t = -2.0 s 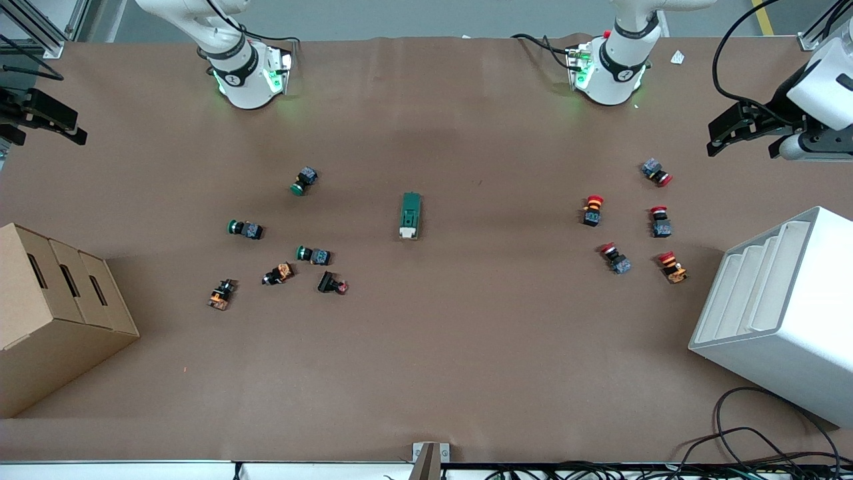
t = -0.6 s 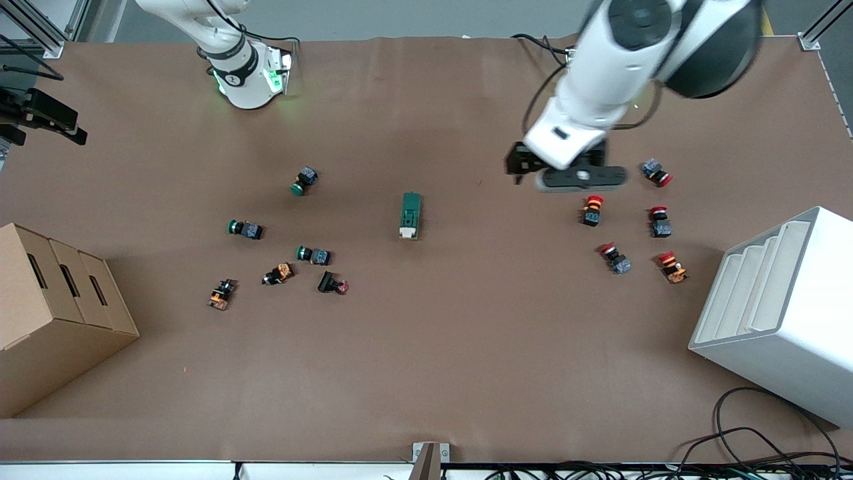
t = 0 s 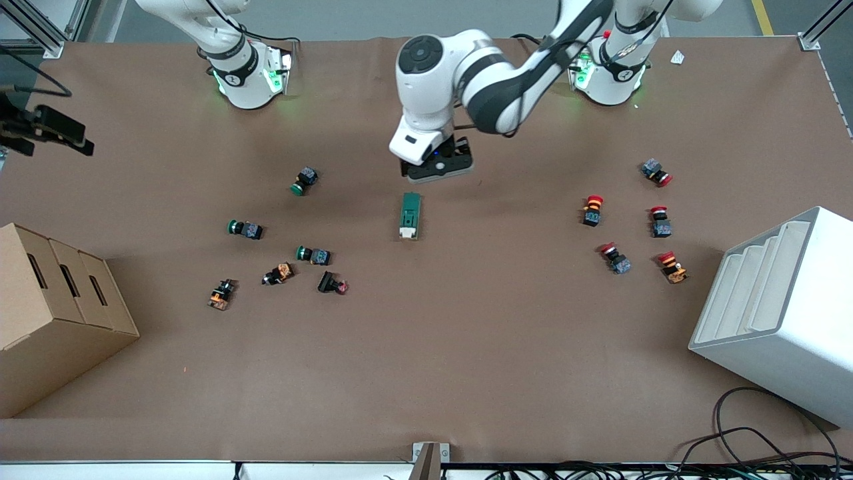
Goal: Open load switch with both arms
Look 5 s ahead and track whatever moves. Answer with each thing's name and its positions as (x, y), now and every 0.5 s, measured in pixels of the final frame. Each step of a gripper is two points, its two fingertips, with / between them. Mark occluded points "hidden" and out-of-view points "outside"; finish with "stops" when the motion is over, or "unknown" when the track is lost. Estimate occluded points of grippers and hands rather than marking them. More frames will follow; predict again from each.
robot's left gripper: (419, 180)/(457, 171) (397, 195)/(429, 186) (396, 196)/(427, 193) stops
robot's right gripper: (35, 151)/(91, 151) (69, 209)/(120, 208) (101, 219)/(148, 218) (266, 197)/(307, 214) (372, 193)/(392, 224) (399, 201)/(410, 234) (402, 208)/(412, 241) (401, 209)/(411, 241) (398, 199)/(409, 232) (391, 184)/(402, 218) (394, 173)/(406, 206)

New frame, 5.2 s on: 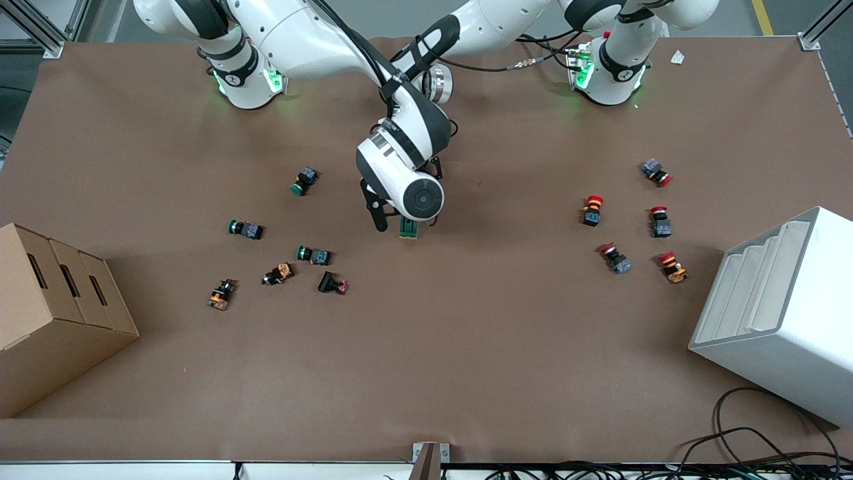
robot's left gripper: (398, 198)/(430, 197) (398, 198)/(430, 197) (398, 198)/(430, 197) (396, 198)/(428, 196) (384, 198)/(418, 191) (400, 205)/(440, 196) (436, 207)/(480, 197) (473, 198)/(519, 190) (544, 219)/(598, 212) (662, 230)/(722, 224) (732, 193)/(792, 192)
robot's right gripper: (396, 169)/(408, 202) (396, 166)/(407, 198) (370, 177)/(390, 207) (252, 205)/(294, 223) (130, 232)/(182, 233) (47, 234)/(104, 231) (30, 232)/(86, 229) (22, 233)/(79, 231) (34, 219)/(88, 215) (15, 192)/(73, 188) (3, 167)/(62, 164)

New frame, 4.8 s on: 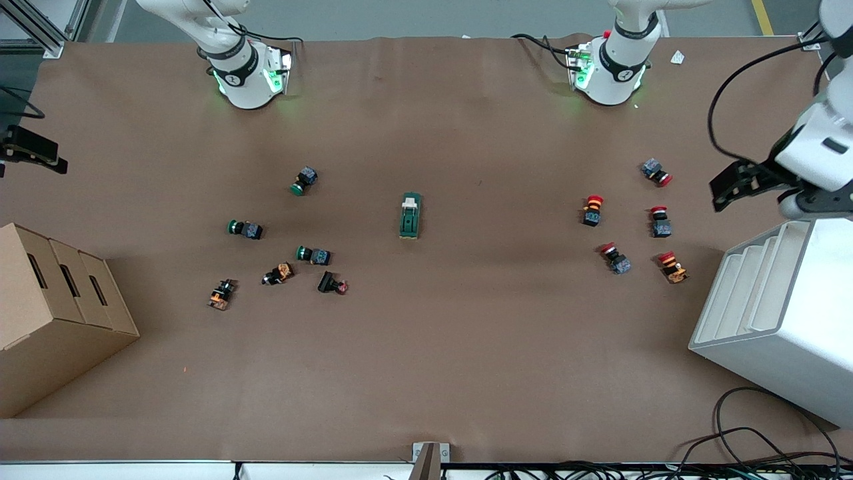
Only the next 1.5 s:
robot's left gripper: (720, 207)/(782, 204) (745, 180)/(800, 177) (704, 163)/(758, 159) (707, 163)/(762, 160)
robot's right gripper: (4, 172)/(64, 169) (10, 158)/(69, 154) (19, 147)/(78, 142) (17, 136)/(76, 131)

